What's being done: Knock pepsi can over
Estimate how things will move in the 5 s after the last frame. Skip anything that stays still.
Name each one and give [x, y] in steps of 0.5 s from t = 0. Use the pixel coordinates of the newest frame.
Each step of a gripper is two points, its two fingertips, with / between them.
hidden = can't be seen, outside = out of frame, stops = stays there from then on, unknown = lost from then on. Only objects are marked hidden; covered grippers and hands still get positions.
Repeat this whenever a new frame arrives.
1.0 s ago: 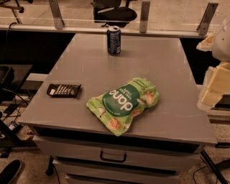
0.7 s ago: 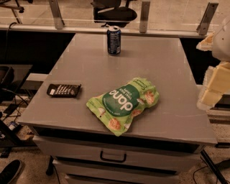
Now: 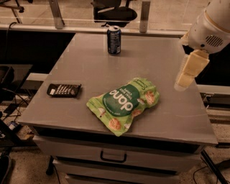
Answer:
blue pepsi can: [114, 40] [114, 40] [114, 40] [114, 40] [114, 40] [114, 40] [114, 40] [114, 40] [114, 41] [118, 39] [125, 39]
robot gripper: [179, 88]/[180, 42] [159, 73]/[166, 35] [142, 60]/[154, 31] [130, 55]/[142, 30] [119, 50]/[130, 29] [110, 47]/[120, 29] [107, 45]/[116, 30] [105, 44]/[113, 32] [108, 43]/[111, 36] [113, 42]/[115, 35] [120, 43]/[122, 36]

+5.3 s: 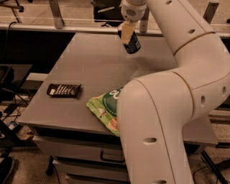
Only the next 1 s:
blue pepsi can: [129, 40] [131, 45] [130, 49]
robot gripper: [125, 43]/[126, 36] [127, 50]/[128, 42] [127, 54]/[127, 45]

